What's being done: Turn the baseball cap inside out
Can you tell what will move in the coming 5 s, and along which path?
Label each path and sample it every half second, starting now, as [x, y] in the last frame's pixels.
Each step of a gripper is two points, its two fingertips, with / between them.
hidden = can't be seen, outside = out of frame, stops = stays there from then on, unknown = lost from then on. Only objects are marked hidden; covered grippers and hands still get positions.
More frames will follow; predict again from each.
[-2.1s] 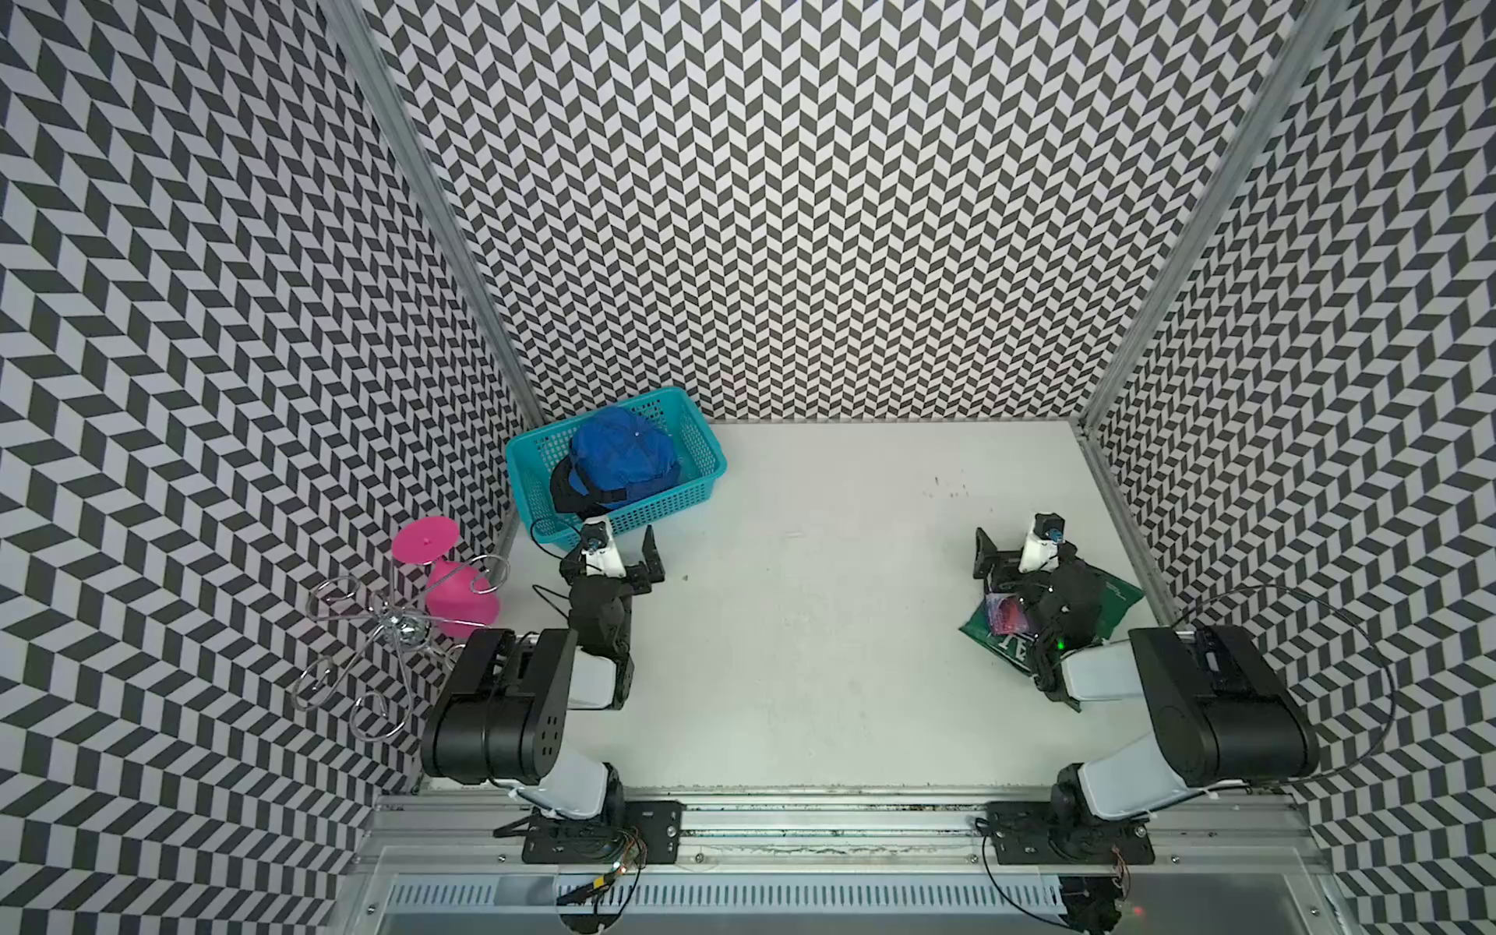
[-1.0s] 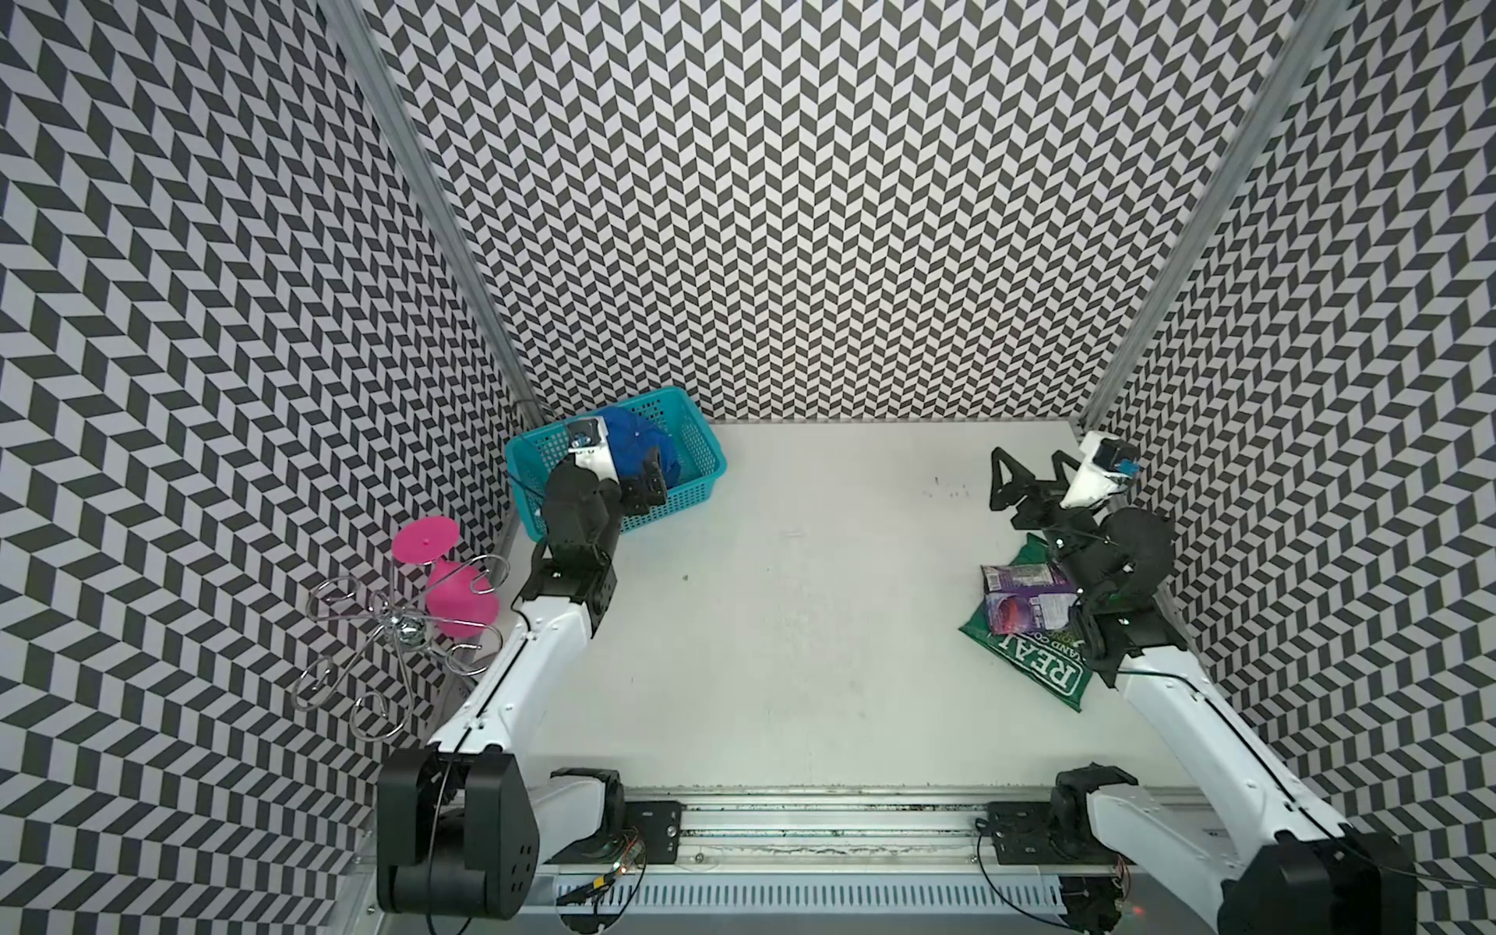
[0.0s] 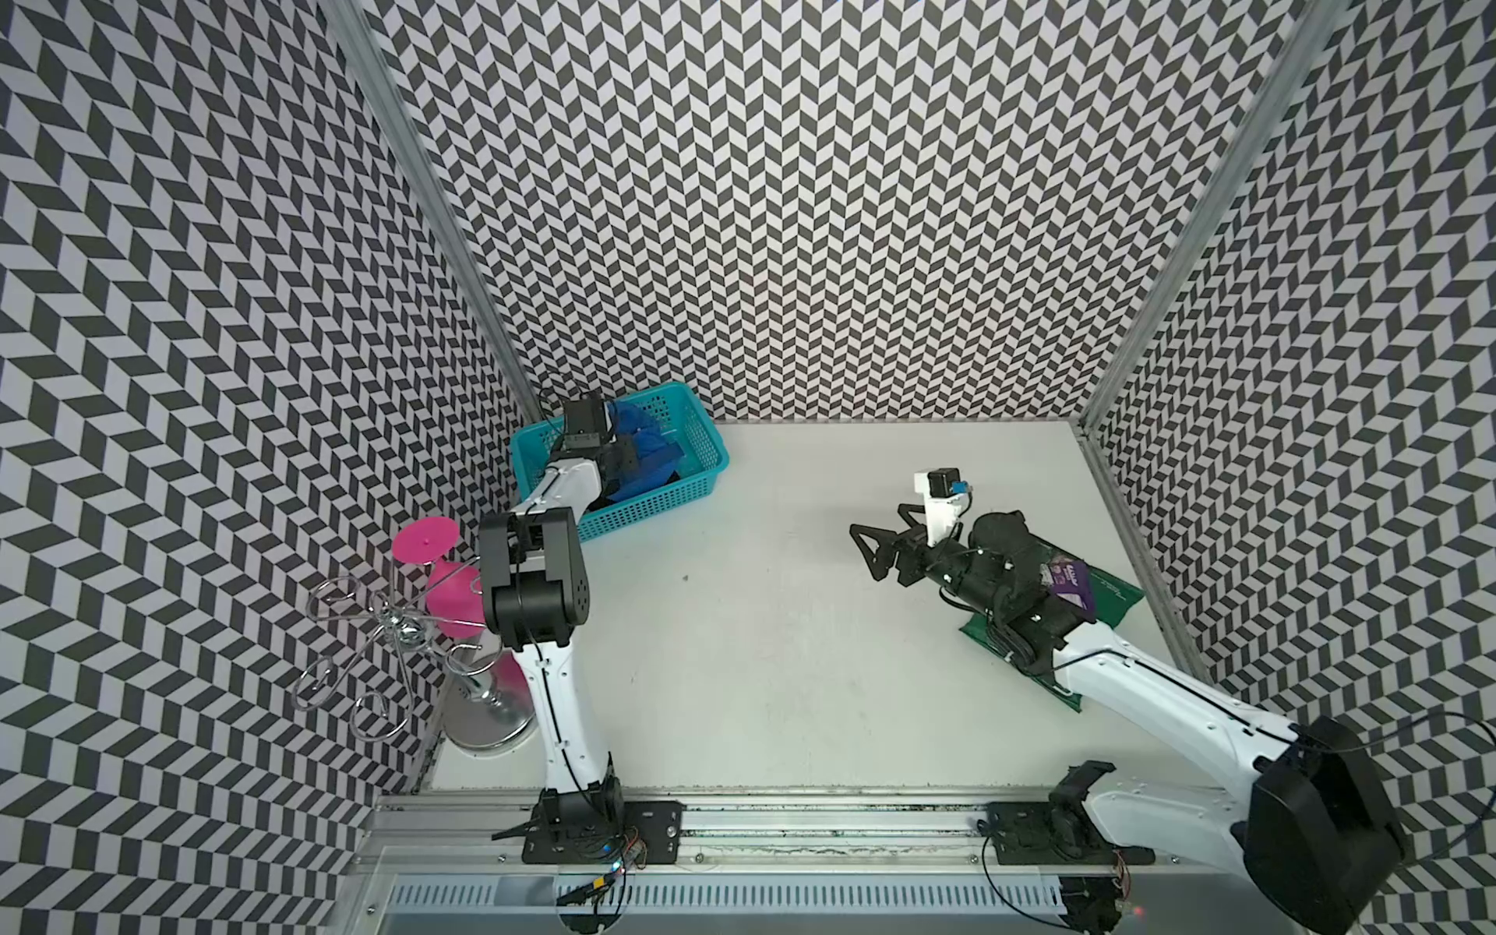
blue baseball cap: [631, 449] [675, 446] [744, 447] [825, 469] [844, 475] [870, 473] [902, 474] [919, 478] [908, 492] [881, 488] [824, 423]
robot's left gripper: [618, 453]/[627, 451] [623, 421]/[625, 420] [735, 405]/[736, 405] [827, 420]/[828, 420] [838, 447]/[839, 448] [776, 467]/[807, 484] [782, 468]/[804, 480] [834, 465]/[841, 486] [844, 458]/[840, 481] [829, 477]/[829, 479] [773, 417]/[774, 418]
robot's right gripper: [851, 527]/[896, 509] [855, 492]/[897, 484] [811, 514]/[847, 483] [825, 508]/[876, 472] [838, 495]/[873, 471] [927, 433]/[930, 432] [944, 442]/[944, 439] [930, 471]/[929, 467] [925, 483]/[924, 478] [917, 466]/[915, 448] [938, 470]/[980, 463]

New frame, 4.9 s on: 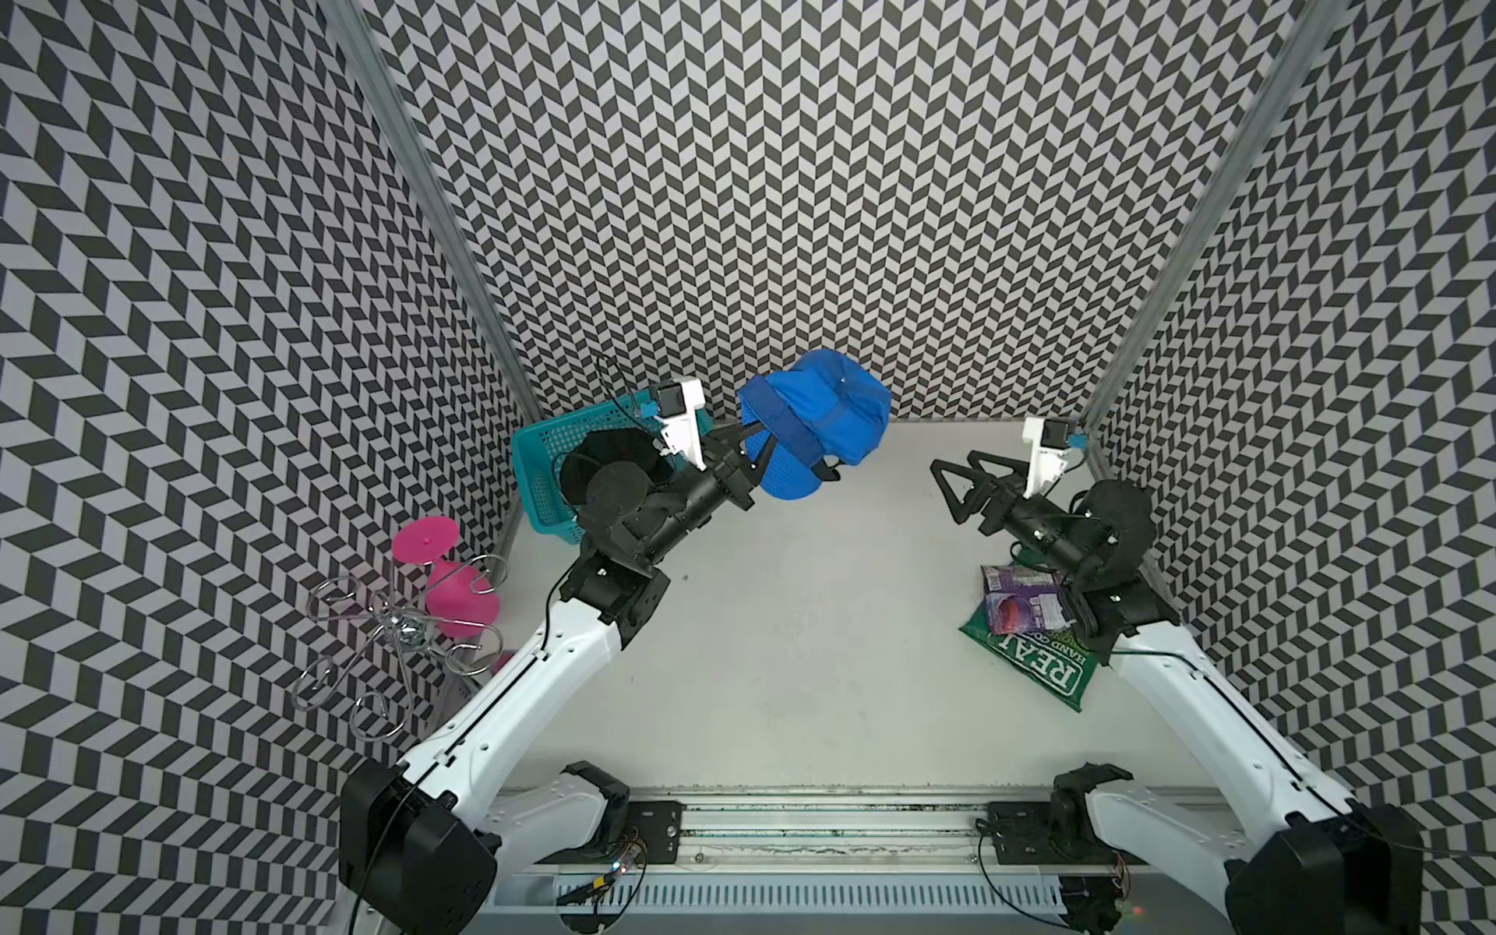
blue baseball cap: [816, 418] [858, 439] [895, 441] [906, 434] [909, 438] [906, 454] [885, 471] [860, 488] [862, 514] [870, 542] [877, 547]
robot's left gripper: [779, 419]/[780, 419] [832, 434]/[835, 434] [875, 449]/[878, 450] [872, 446]/[875, 447] [867, 453]/[870, 454] [871, 474]/[874, 475] [865, 481]/[867, 483] [825, 486]/[830, 491] [829, 501]/[838, 512] [789, 487]/[838, 522] [794, 490]/[828, 523]
robot's right gripper: [933, 463]/[966, 456] [879, 501]/[943, 468] [868, 481]/[942, 461] [888, 470]/[965, 464] [913, 454]/[997, 453] [906, 439]/[991, 434] [905, 453]/[931, 446] [866, 479]/[868, 477] [843, 545]/[843, 543] [868, 517]/[868, 516] [868, 502]/[869, 501]

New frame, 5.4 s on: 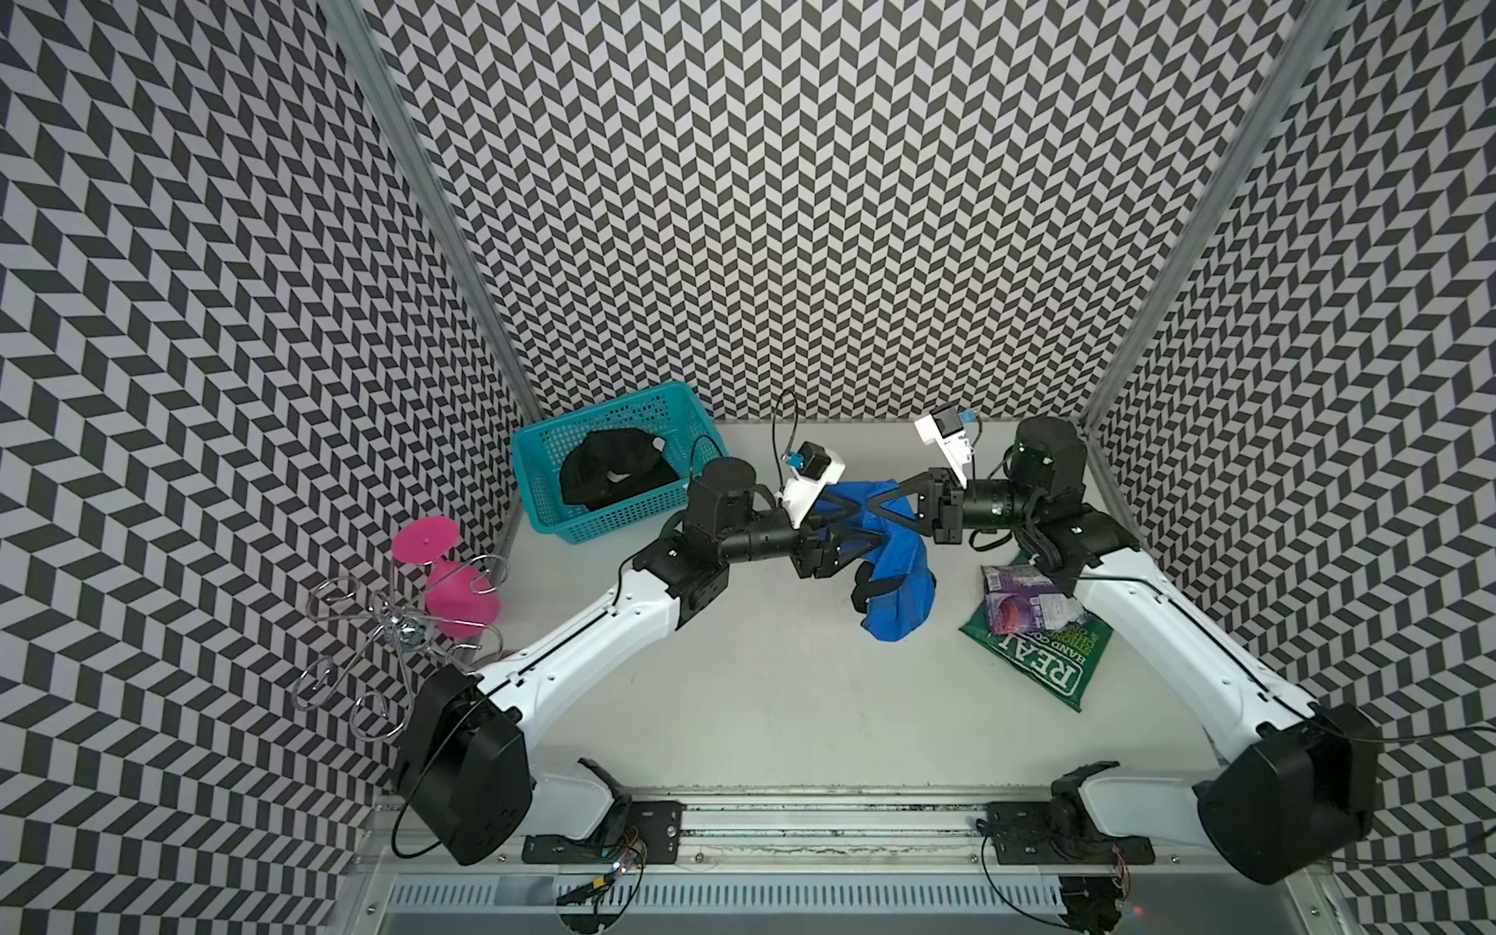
blue baseball cap: [884, 552] [872, 526] [860, 501] [852, 485] [848, 481] [844, 477] [824, 478] [810, 490] [811, 508] [820, 531] [800, 518]
robot's left gripper: [859, 509]/[878, 539] [896, 521]/[908, 539] [875, 495]/[877, 495] [843, 467]/[845, 466] [836, 460]/[837, 459] [836, 464]/[838, 463] [818, 468]/[820, 467] [795, 485]/[796, 485] [793, 499]/[794, 500] [796, 532]/[797, 533] [781, 511]/[783, 511]
robot's right gripper: [868, 504]/[868, 503] [868, 500]/[868, 499] [878, 468]/[909, 438] [850, 507]/[907, 459] [837, 505]/[904, 473] [830, 494]/[896, 467] [851, 487]/[853, 486] [839, 522]/[840, 514] [861, 502]/[861, 500] [861, 490]/[863, 490] [907, 478]/[938, 449]

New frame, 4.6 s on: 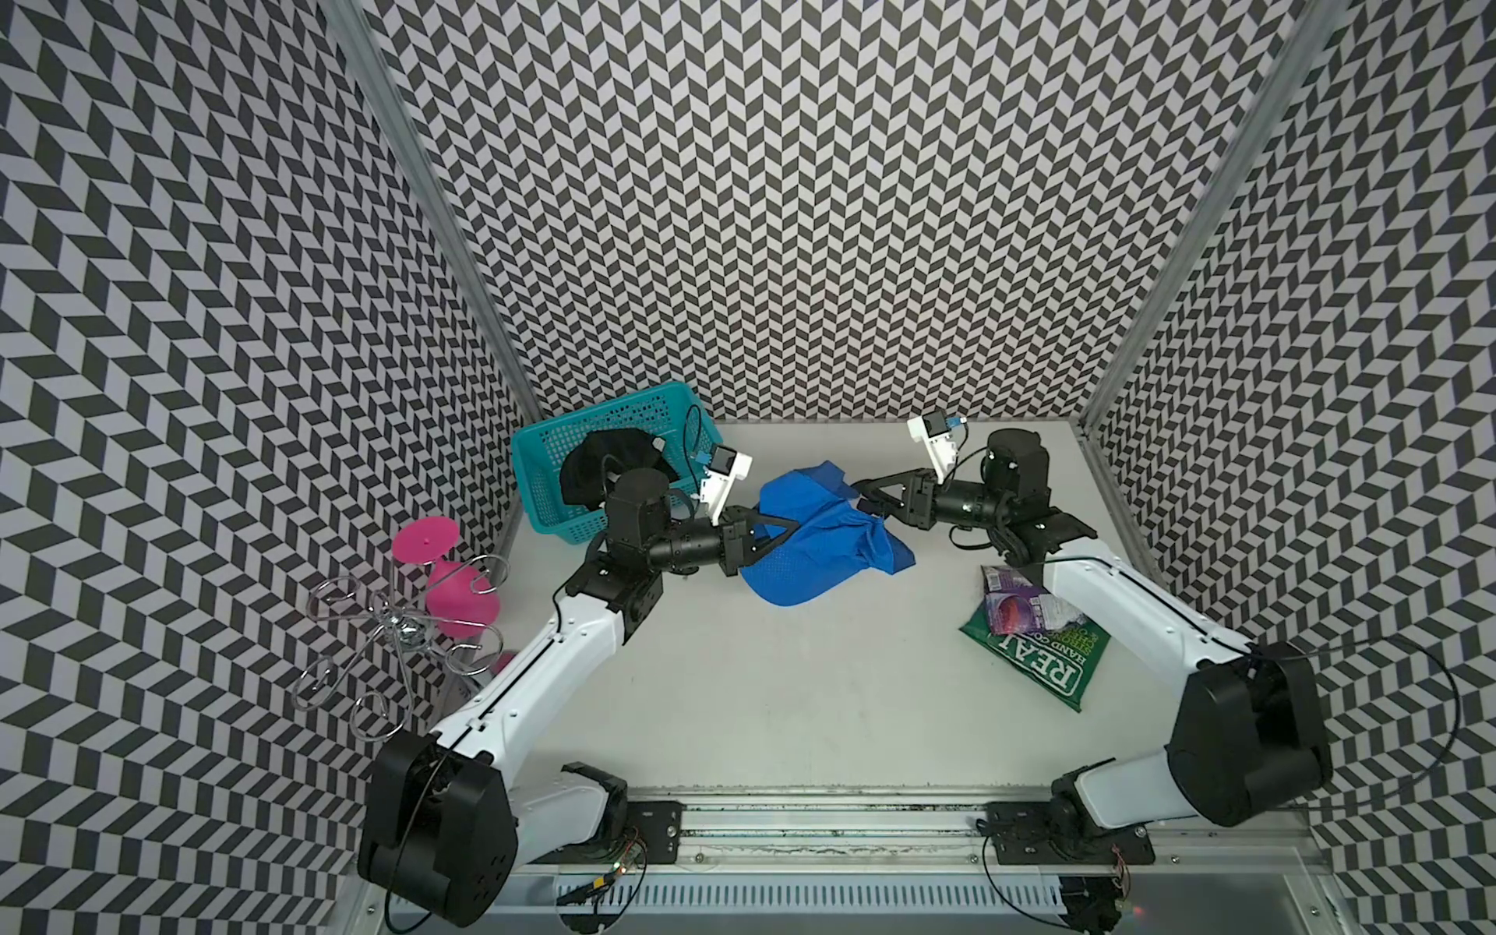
blue baseball cap: [823, 535] [795, 514] [795, 508] [795, 502] [799, 496] [811, 500] [809, 505] [835, 520] [859, 539] [870, 564] [869, 558]
robot's left gripper: [794, 527]/[795, 528] [781, 509]/[782, 509] [783, 507]/[784, 507] [781, 496]/[782, 495] [780, 488]/[781, 487] [792, 493]/[792, 492] [793, 500]/[794, 499] [791, 499]/[794, 497] [845, 506]/[848, 505] [782, 498]/[807, 492] [819, 502]/[845, 539]
robot's right gripper: [863, 487]/[868, 485] [914, 498]/[946, 463] [843, 589]/[883, 530] [841, 588]/[892, 534] [873, 602]/[928, 555] [846, 554]/[902, 516] [865, 510]/[883, 498] [867, 516]/[868, 513] [852, 538]/[852, 536] [865, 523]/[865, 522] [868, 523]/[867, 520]

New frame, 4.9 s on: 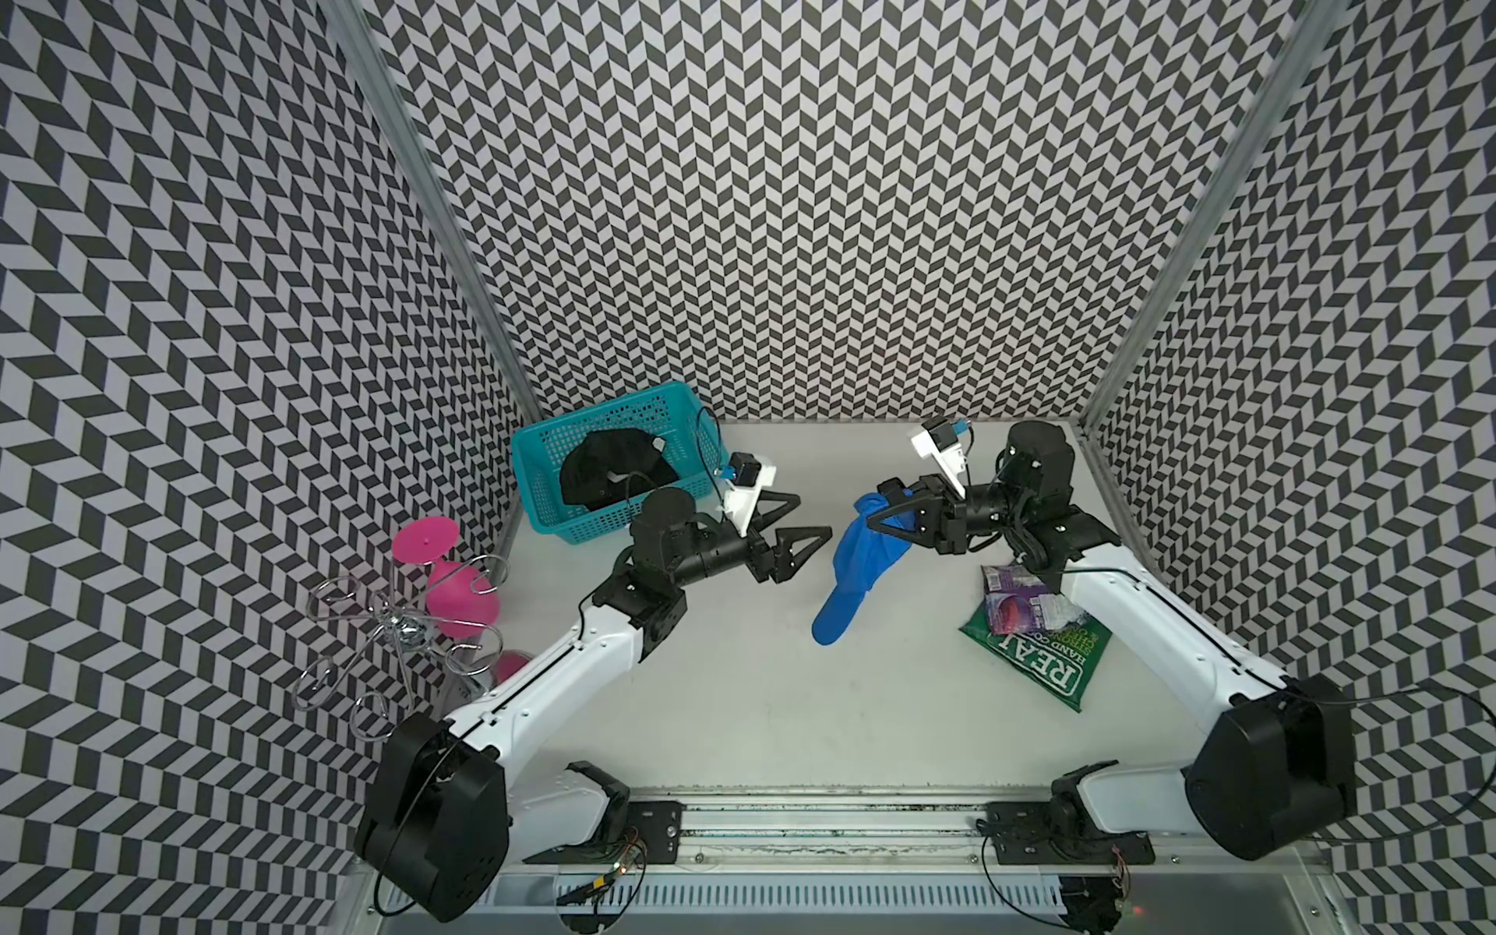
blue baseball cap: [865, 559] [877, 555] [855, 546] [835, 551] [825, 562] [827, 582] [848, 576] [867, 472] [835, 454] [831, 464] [838, 490]
robot's left gripper: [800, 501]/[828, 532] [878, 522]/[884, 537] [851, 530]/[853, 532] [821, 515]/[822, 517] [812, 531]/[813, 533] [827, 541]/[828, 543] [831, 549]/[843, 571] [766, 512]/[801, 523] [803, 497]/[809, 506] [778, 483]/[778, 484] [798, 515]/[799, 515]
robot's right gripper: [868, 522]/[866, 519] [877, 518]/[875, 514] [894, 500]/[895, 496] [899, 519]/[913, 519] [904, 485]/[927, 487] [815, 526]/[842, 532] [824, 530]/[825, 530] [858, 429]/[859, 428] [872, 406]/[871, 405] [923, 439]/[938, 442] [910, 497]/[925, 497]

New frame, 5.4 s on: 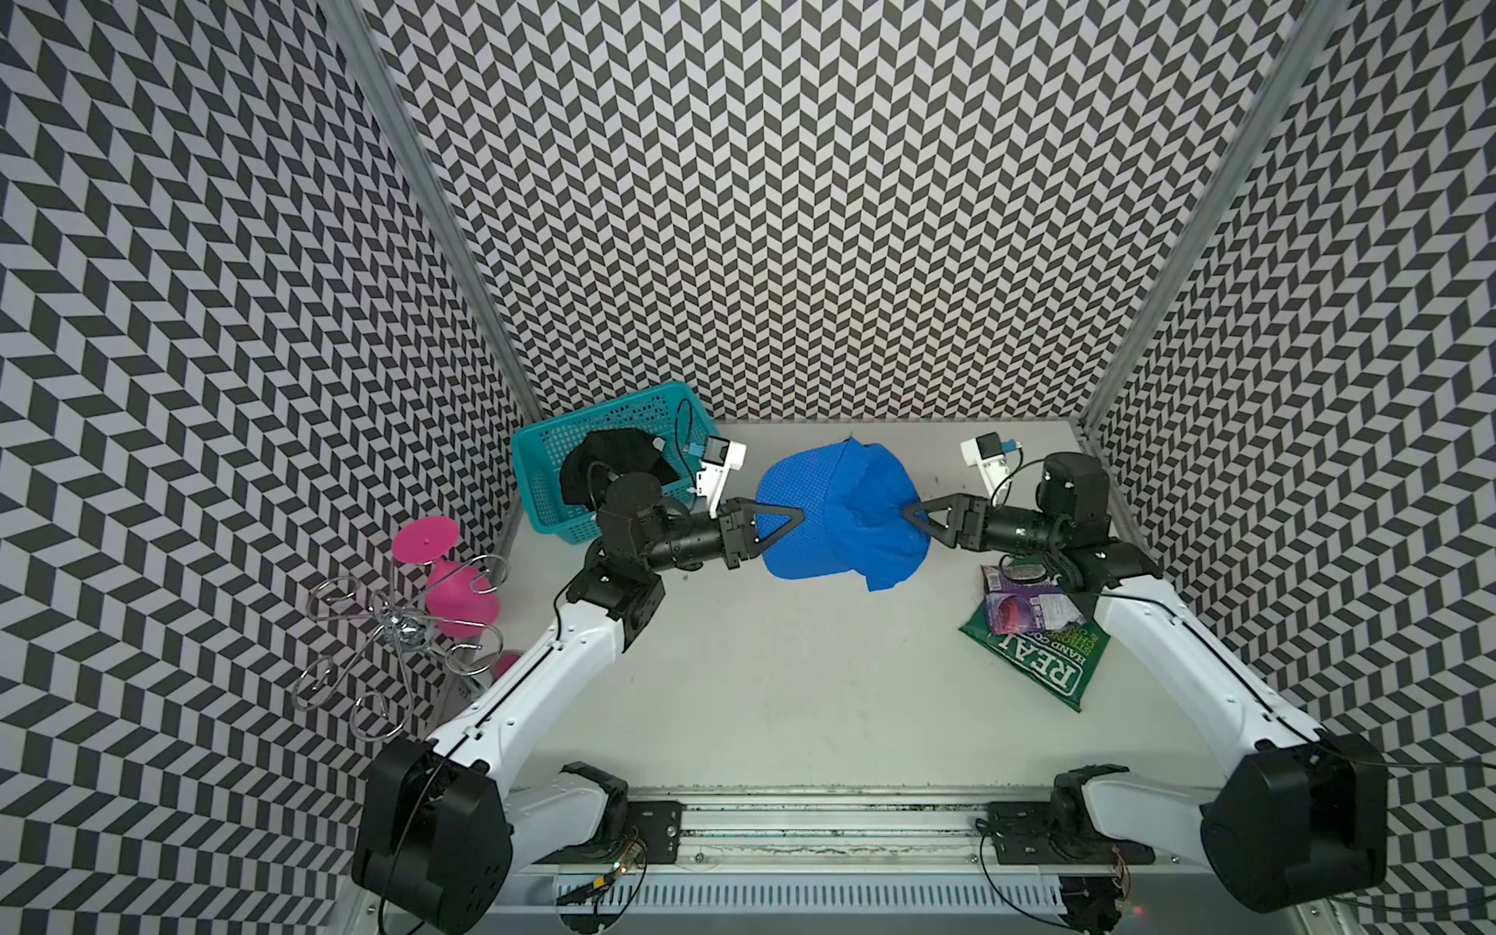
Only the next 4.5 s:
blue baseball cap: [844, 512] [838, 522] [829, 526] [825, 513] [830, 496] [825, 492] [821, 489] [822, 489] [824, 493] [818, 512]
robot's left gripper: [800, 517]/[801, 517] [800, 523]/[800, 524] [780, 537]/[781, 536] [780, 568]/[789, 553] [756, 565]/[782, 541] [769, 494]/[793, 494] [779, 469]/[805, 471] [785, 469]/[798, 471] [792, 479]/[794, 479] [780, 488]/[781, 488]
robot's right gripper: [903, 512]/[915, 514] [897, 503]/[899, 503] [897, 478]/[898, 478] [847, 445]/[848, 444] [817, 444]/[818, 442] [827, 423]/[848, 406] [837, 449]/[855, 440] [837, 458]/[849, 452] stops

